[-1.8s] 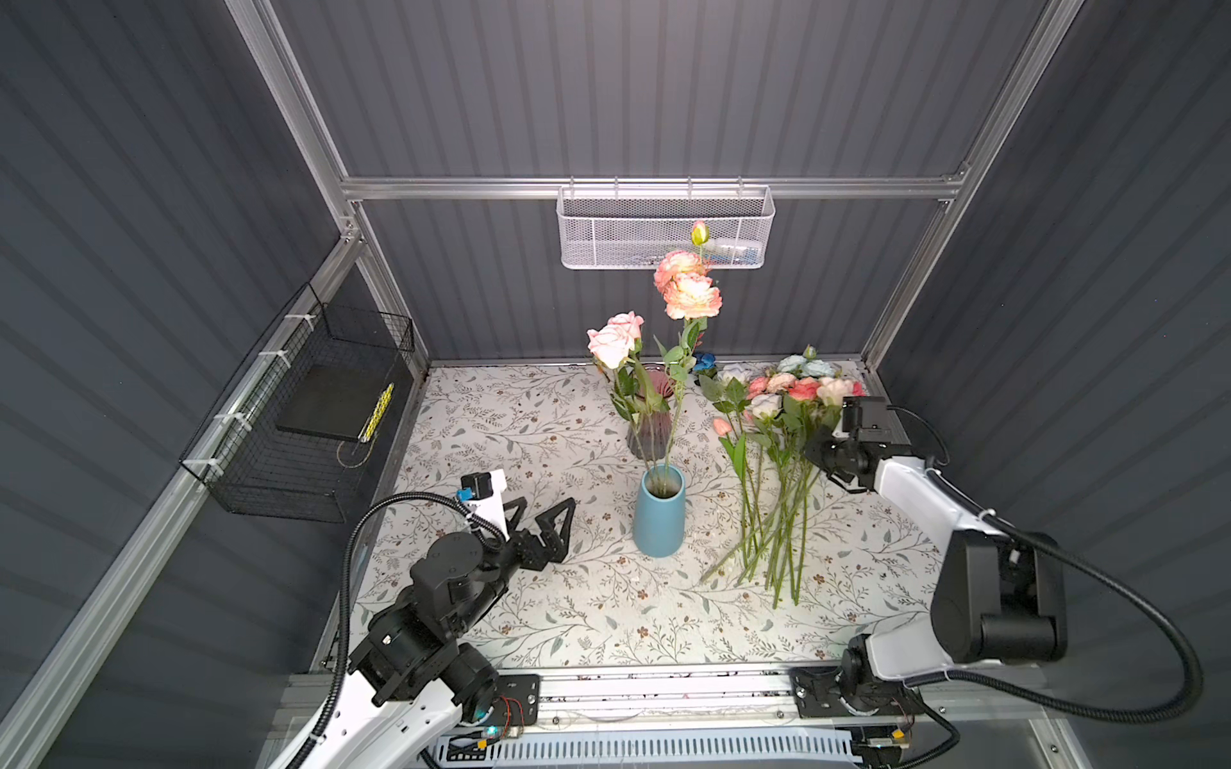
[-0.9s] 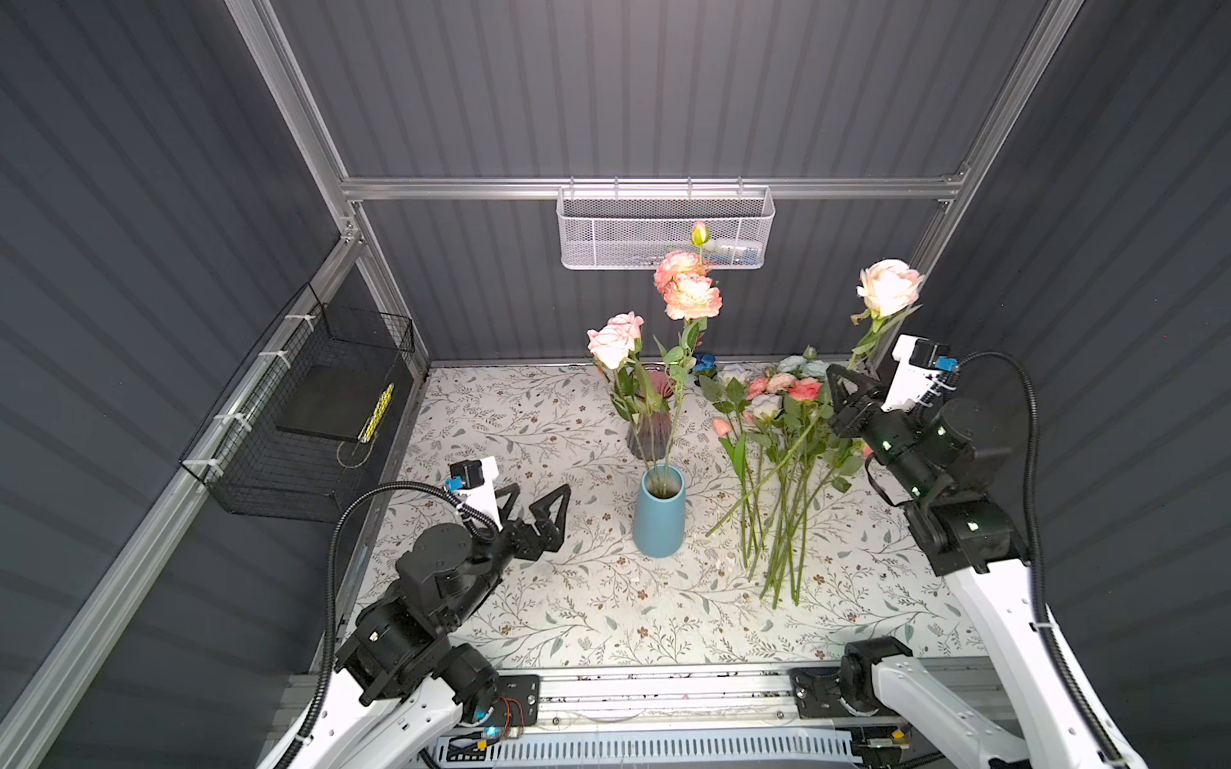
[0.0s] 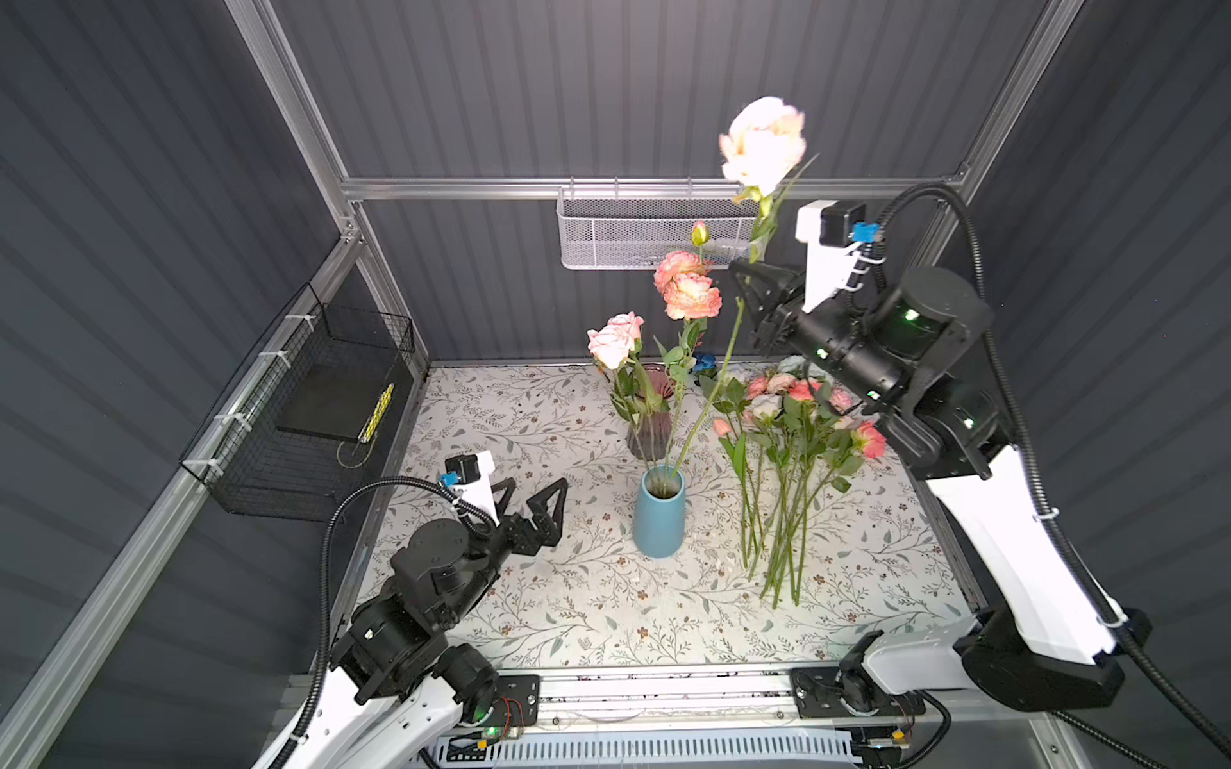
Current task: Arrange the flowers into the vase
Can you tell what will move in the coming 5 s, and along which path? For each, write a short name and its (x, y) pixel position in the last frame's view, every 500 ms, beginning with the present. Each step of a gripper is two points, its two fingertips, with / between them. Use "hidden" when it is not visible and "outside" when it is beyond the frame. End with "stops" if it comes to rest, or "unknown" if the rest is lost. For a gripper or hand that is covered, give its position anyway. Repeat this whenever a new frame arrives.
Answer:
cream rose: (742, 285) (673, 366) (663, 380) (653, 393) stops
coral pink rose: (821, 496) (821, 492) (821, 492) (821, 492) (822, 491) (825, 488) (835, 463) (837, 397) (781, 315) (709, 340) (692, 399)
robot's right gripper: (730, 266)/(732, 264) (664, 369)/(678, 360) (712, 419)/(738, 409) (793, 476)/(810, 490) (814, 475)/(826, 490) (812, 487)/(816, 491) (837, 456)/(839, 457) (815, 411)/(817, 412) (733, 332)/(735, 330) (682, 348)/(684, 347) (683, 410)/(706, 395)

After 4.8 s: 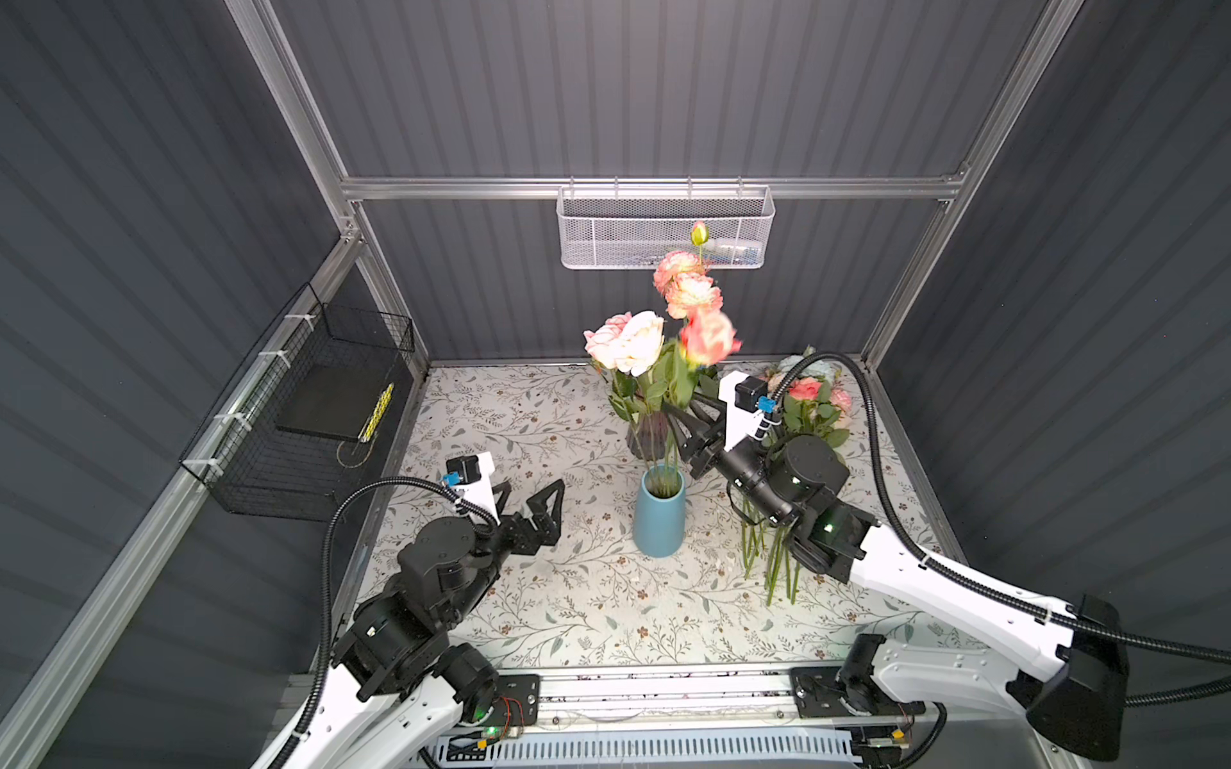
long-stemmed white rose: (742, 452) (742, 452) (742, 452) (742, 452) (742, 452) (744, 449) (758, 432) (791, 381) (784, 296) (667, 281) (640, 359)
robot's right gripper: (664, 405)/(684, 393) (720, 451)/(743, 437) (761, 462)/(781, 468) (733, 469)/(747, 474) (737, 479)/(747, 482) (741, 482)/(746, 483) (752, 464)/(754, 465) (795, 439)/(797, 439) (770, 379)/(772, 378) (662, 379)/(664, 377) (658, 430)/(660, 428)

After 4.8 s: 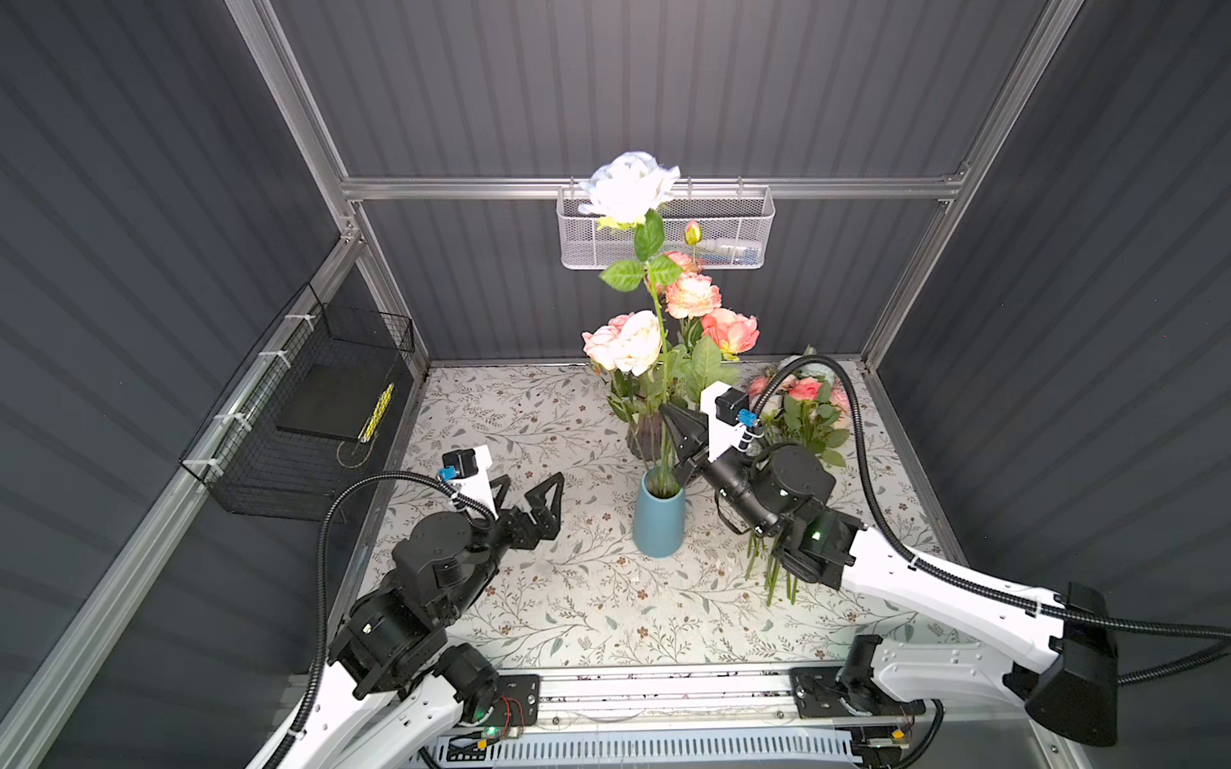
long-stemmed white rose: (652, 313) (627, 411) (615, 409) (611, 409) stops
pale blue-white rose: (777, 479) (777, 479) (777, 479) (777, 479) (777, 479) (775, 478) (784, 456) (795, 402) (746, 323) (690, 390) (648, 438)
robot's right gripper: (661, 405)/(663, 404) (660, 460)/(681, 446) (724, 477)/(747, 474) (769, 466)/(783, 470) (771, 467)/(781, 469) (773, 465)/(779, 467) (785, 439)/(786, 440) (807, 402)/(808, 403) (745, 319)/(747, 318) (662, 372)/(663, 371) (712, 437)/(736, 424)

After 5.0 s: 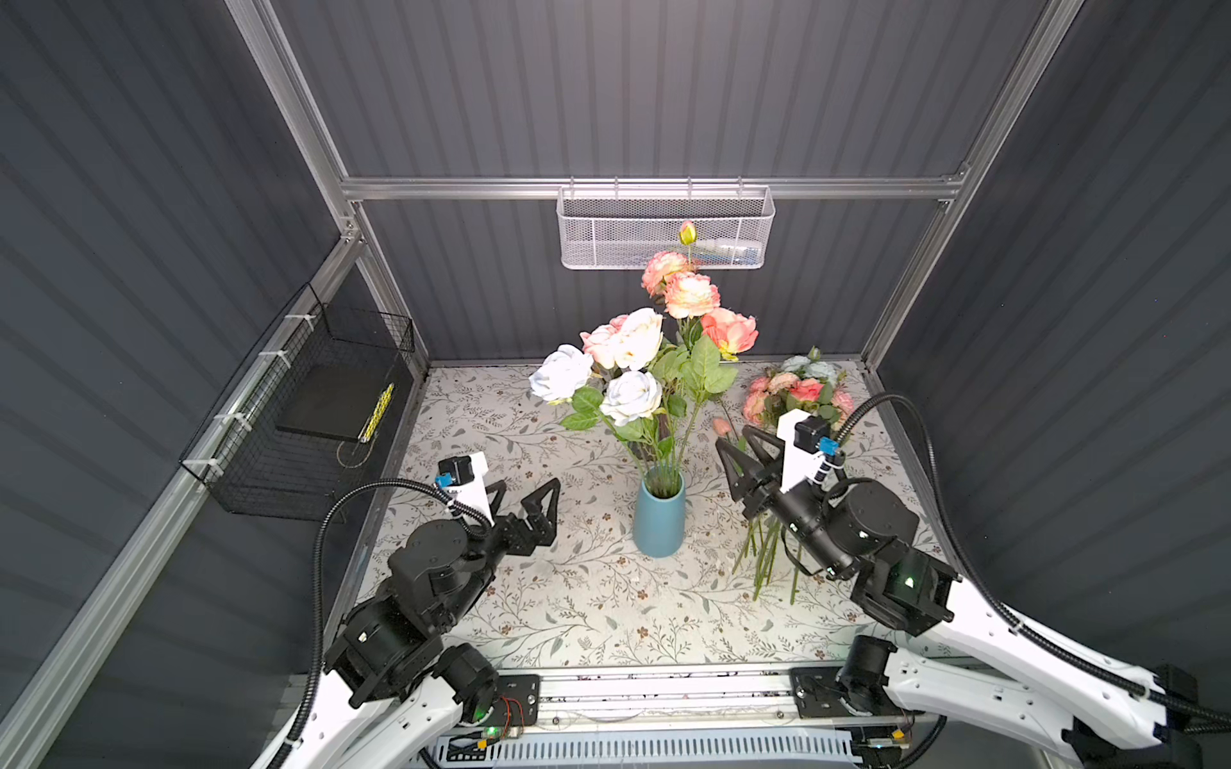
blue rose: (733, 419) (733, 419) (733, 419) (733, 419) (736, 415) (760, 386) (789, 348) (730, 317) (658, 311) (658, 354) (667, 389)
robot's right gripper: (716, 440)/(741, 427) (742, 459)/(762, 462) (723, 420)/(741, 423) (713, 407)/(731, 409) (736, 418)/(737, 418) (757, 387)/(758, 387) (785, 364)/(787, 363) (711, 343)/(712, 342) (654, 313)/(656, 312) (659, 370)/(661, 369) (672, 422)/(694, 411)

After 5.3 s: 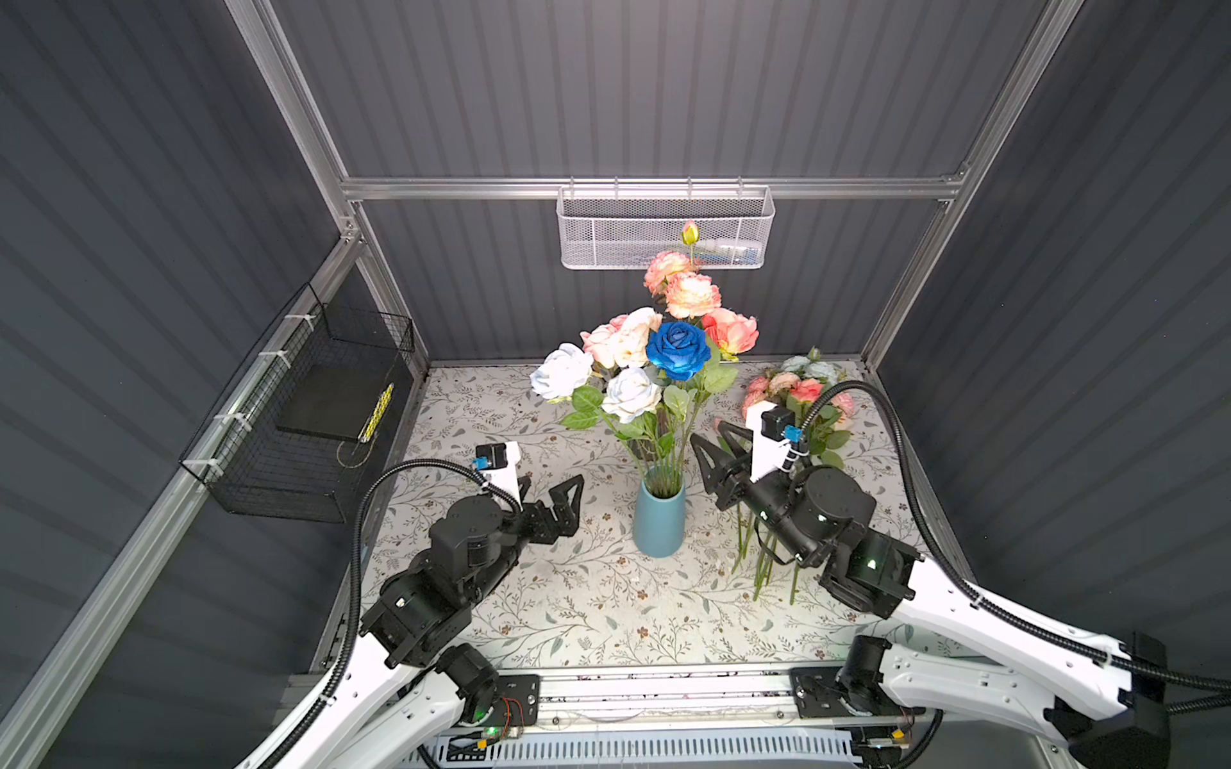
small pink tulip: (737, 473) (737, 473) (736, 474) (735, 474) (746, 451) (747, 423) (704, 412) (676, 438) (683, 469) (668, 487) (662, 487)
robot's left gripper: (531, 479)/(582, 479) (553, 480)/(602, 483) (542, 484)/(590, 485) (536, 486)/(585, 487) (538, 487)/(587, 488) (538, 486)/(588, 487) (539, 486)/(589, 486) (539, 486)/(589, 487) (566, 482)/(610, 485) (598, 466)/(637, 469) (626, 466)/(649, 468)
robot's right gripper: (692, 435)/(718, 423) (742, 447)/(764, 450) (720, 468)/(741, 471) (725, 465)/(736, 466) (742, 433)/(745, 433) (752, 418)/(754, 417) (693, 401)/(696, 399) (673, 425)/(676, 423) (685, 466)/(710, 451) (731, 478)/(757, 467) (742, 478)/(769, 469)

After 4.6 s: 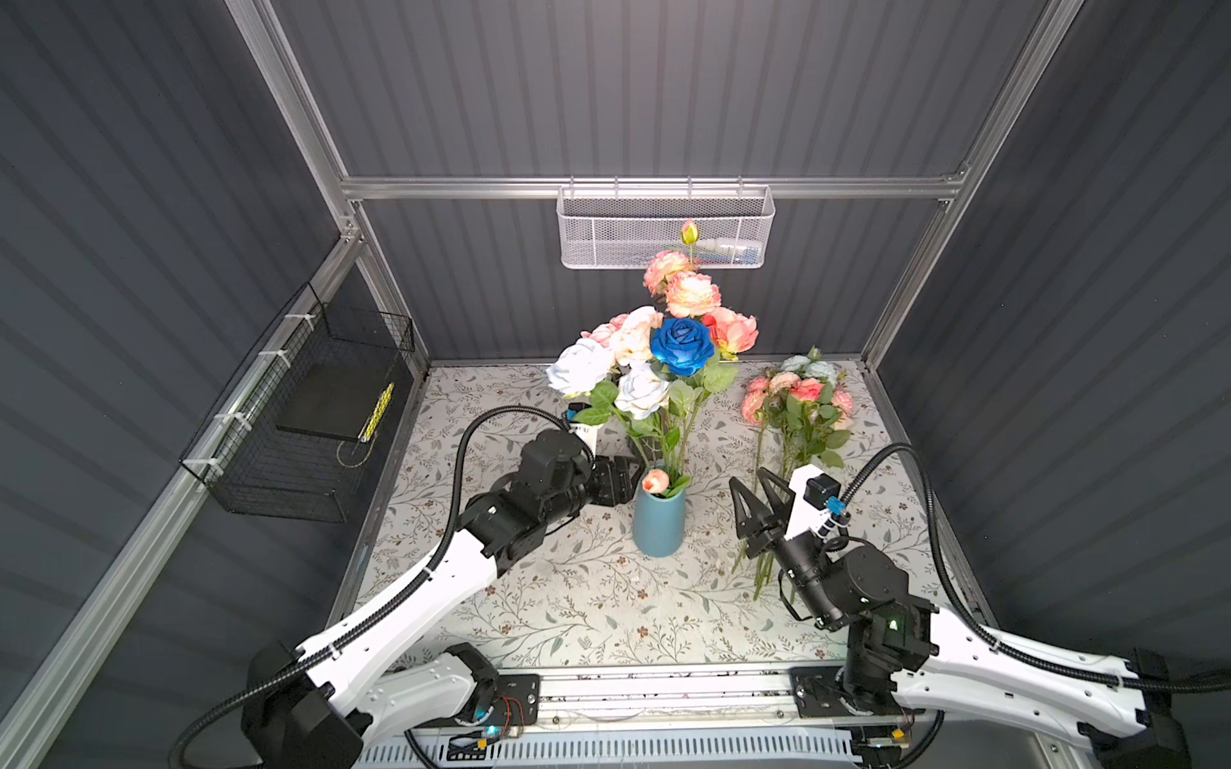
cream rose: (652, 396) (649, 394) (653, 391) (657, 389) (629, 371) (569, 331) (546, 307) stops
coral pink rose: (702, 394) (702, 395) (695, 403) (688, 410) (662, 393) (602, 347) (579, 321) stops
long-stemmed white rose: (617, 413) (614, 411) (625, 400) (635, 390) (607, 372) (548, 333) (527, 309) (531, 306) (516, 306) stops
pale blue-white rose: (654, 434) (650, 432) (651, 427) (652, 422) (623, 402) (566, 358) (547, 332) stops
blue rose: (675, 406) (671, 403) (668, 400) (666, 396) (642, 379) (582, 336) (560, 311) stops
small pink tulip: (662, 490) (661, 486) (657, 485) (653, 485) (626, 463) (576, 415) (558, 384) (558, 372) (542, 371) stops
teal vase: (660, 513) (660, 513) (658, 514) (656, 515) (624, 491) (571, 444) (554, 421) stops
light pink rose: (637, 396) (635, 394) (644, 389) (653, 385) (625, 368) (564, 328) (543, 305) stops
peach flower spray with yellow bud: (681, 346) (682, 346) (695, 352) (708, 357) (661, 334) (595, 292) (575, 270) stops
robot's left gripper: (610, 461)/(643, 464) (627, 470)/(648, 472) (639, 475)/(658, 479) (631, 476)/(636, 478) (601, 459)/(606, 461) (542, 413)/(548, 413) (526, 392)/(532, 392) (517, 379)/(542, 378) (483, 372)/(517, 367) (488, 384)/(519, 380) (468, 401)/(522, 383)
robot's right gripper: (732, 478)/(758, 469) (744, 477)/(770, 469) (751, 478)/(779, 471) (762, 483)/(790, 476) (761, 483)/(789, 476) (757, 483)/(785, 476) (764, 485)/(792, 478) (758, 487)/(788, 480) (748, 489)/(779, 481) (735, 485)/(767, 477) (698, 399)/(727, 401)

